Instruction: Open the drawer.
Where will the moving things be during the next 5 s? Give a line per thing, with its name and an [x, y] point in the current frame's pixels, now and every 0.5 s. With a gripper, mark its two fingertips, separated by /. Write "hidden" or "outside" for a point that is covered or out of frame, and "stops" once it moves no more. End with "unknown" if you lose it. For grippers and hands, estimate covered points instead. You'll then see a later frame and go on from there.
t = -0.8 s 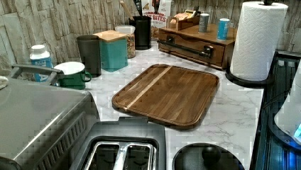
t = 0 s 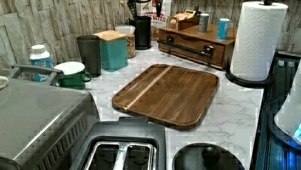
black robot gripper: [135, 19]/[159, 16] [140, 26]/[160, 23] [156, 26]/[173, 22] [168, 24]/[184, 19] [168, 27]/[182, 20] [166, 33]/[180, 24] [165, 42]/[179, 33] [167, 52]/[181, 43] [170, 58]/[183, 47] [170, 59]/[183, 48] [168, 62]/[181, 51]

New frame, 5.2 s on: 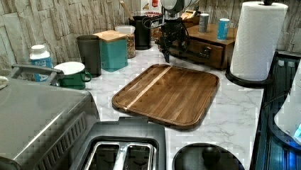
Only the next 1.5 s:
wooden drawer with black handle: [196, 46] [191, 48] [182, 52] [177, 55]
black robot gripper: [167, 63]/[181, 52] [160, 65]/[174, 54] [149, 69]/[165, 58] [142, 72]/[159, 61]

